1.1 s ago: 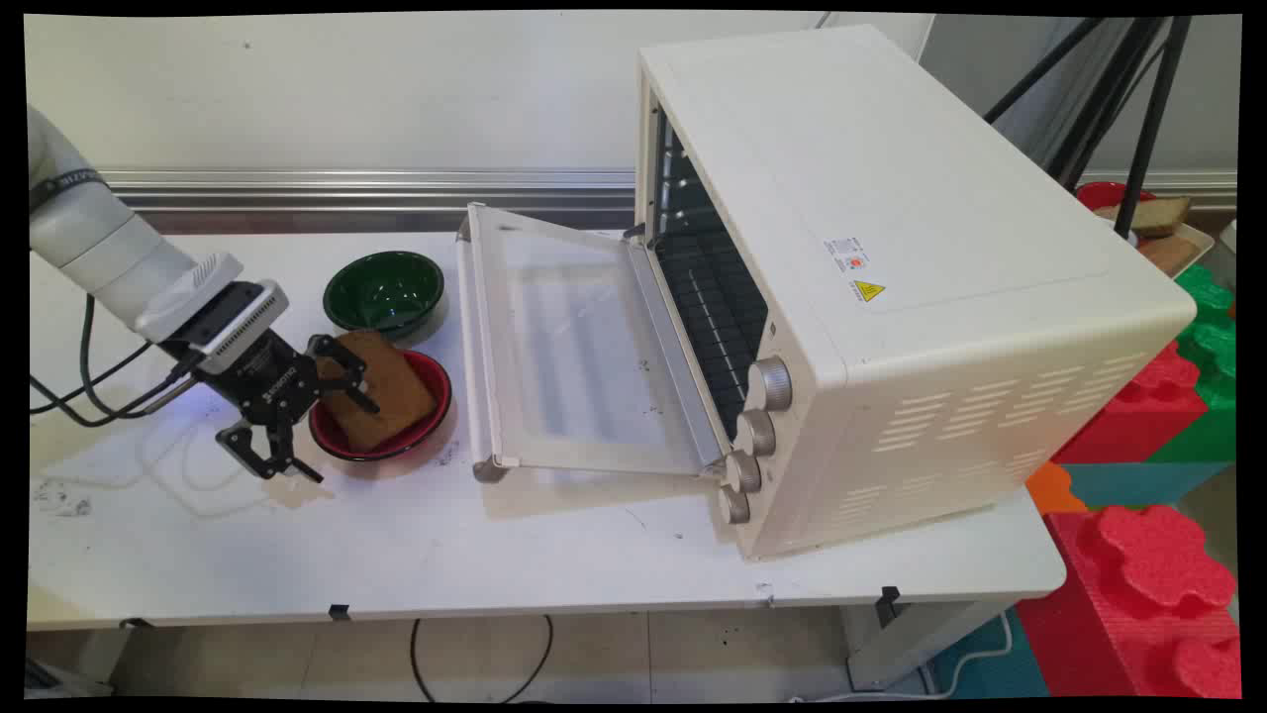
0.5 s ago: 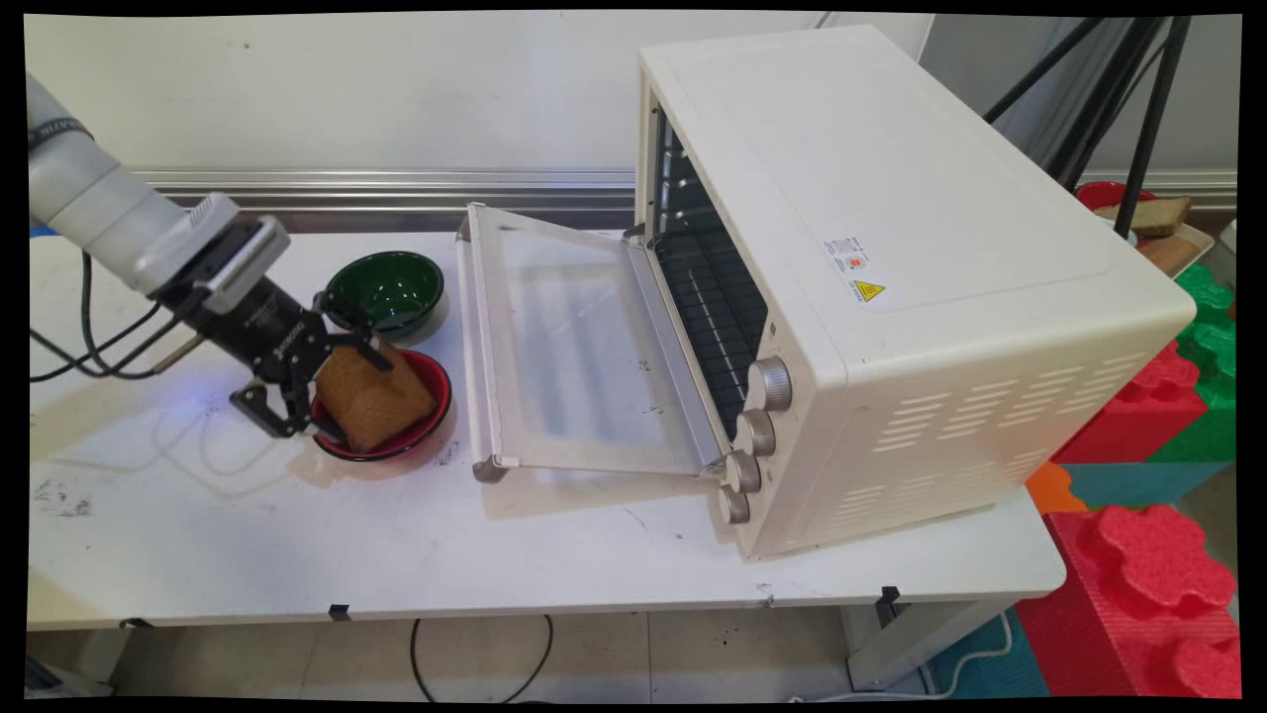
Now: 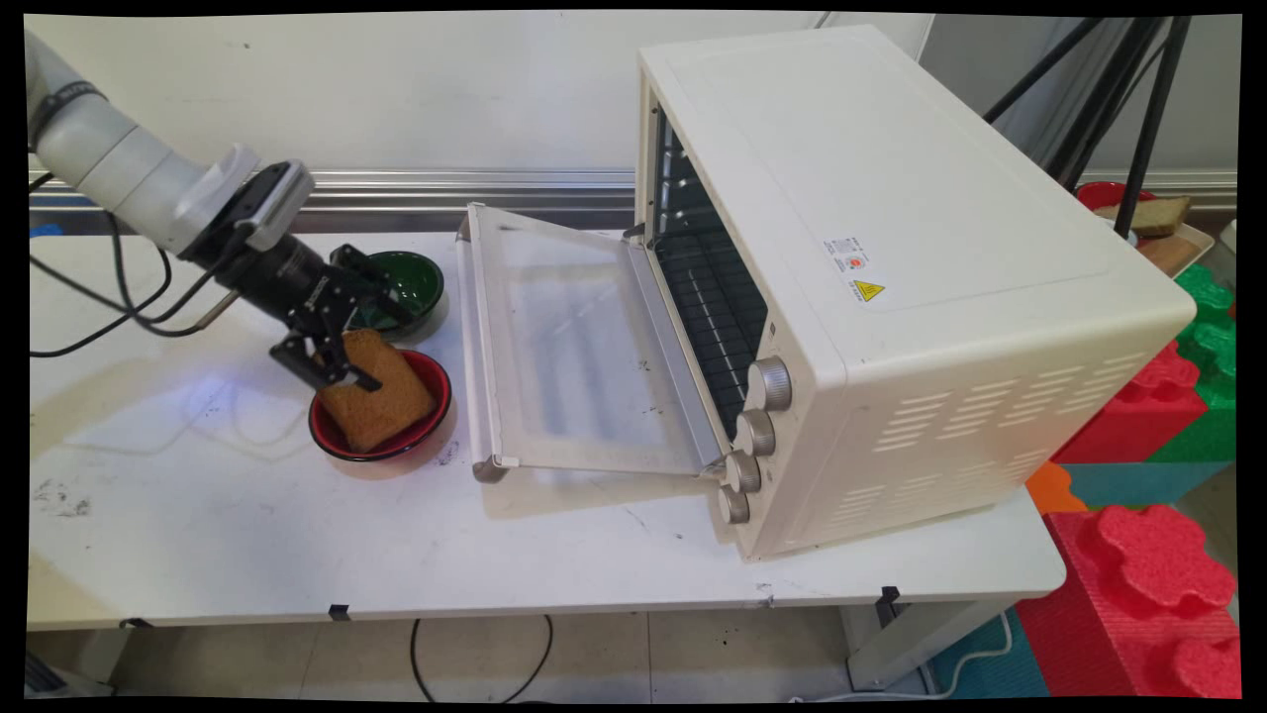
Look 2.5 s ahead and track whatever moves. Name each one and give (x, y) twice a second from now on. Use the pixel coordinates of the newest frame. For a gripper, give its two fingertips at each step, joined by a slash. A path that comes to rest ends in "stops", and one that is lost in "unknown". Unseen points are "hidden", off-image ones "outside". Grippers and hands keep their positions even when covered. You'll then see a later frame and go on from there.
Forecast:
glass toaster oven door: (572, 347) (572, 347) (572, 347) (573, 344) (582, 330) (598, 311)
black robot gripper: (376, 386)/(410, 321) (415, 362)/(432, 308) (440, 348)/(446, 316) (464, 330)/(462, 316) (490, 294)/(489, 282) (523, 259)/(523, 248)

